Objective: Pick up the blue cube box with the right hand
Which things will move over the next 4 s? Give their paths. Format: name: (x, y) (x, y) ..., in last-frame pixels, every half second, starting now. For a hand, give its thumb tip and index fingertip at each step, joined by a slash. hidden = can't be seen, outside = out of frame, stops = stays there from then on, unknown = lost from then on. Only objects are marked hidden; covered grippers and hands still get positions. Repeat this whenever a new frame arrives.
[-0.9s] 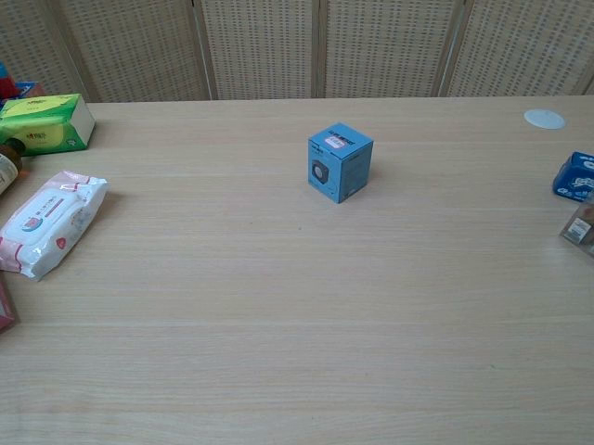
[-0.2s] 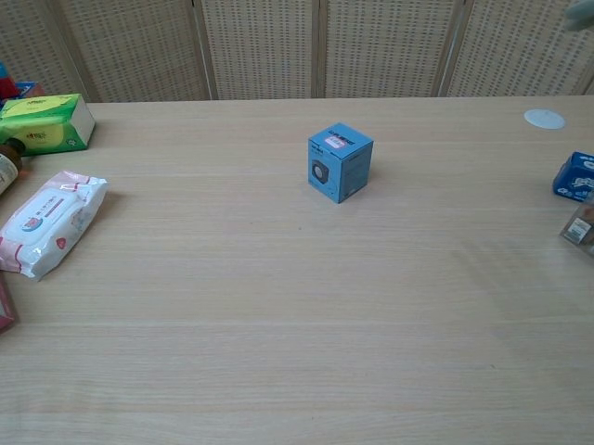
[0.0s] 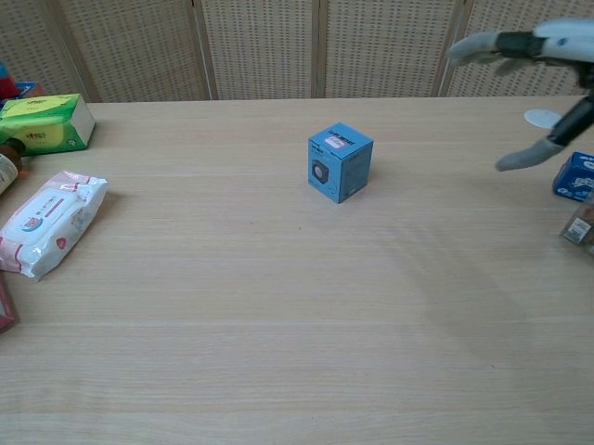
blue cube box: (340, 162) (340, 162) (340, 162) (340, 162) (339, 161) (334, 153) (335, 127) (329, 67) (319, 0)
robot hand: (497, 167)/(450, 60) (415, 152)/(371, 67) (373, 162)/(339, 89) (354, 169)/(332, 102) (345, 172)/(334, 108) (331, 166)/(325, 104) (327, 147)/(323, 88) (319, 83)/(316, 47) (309, 4)/(306, 0)

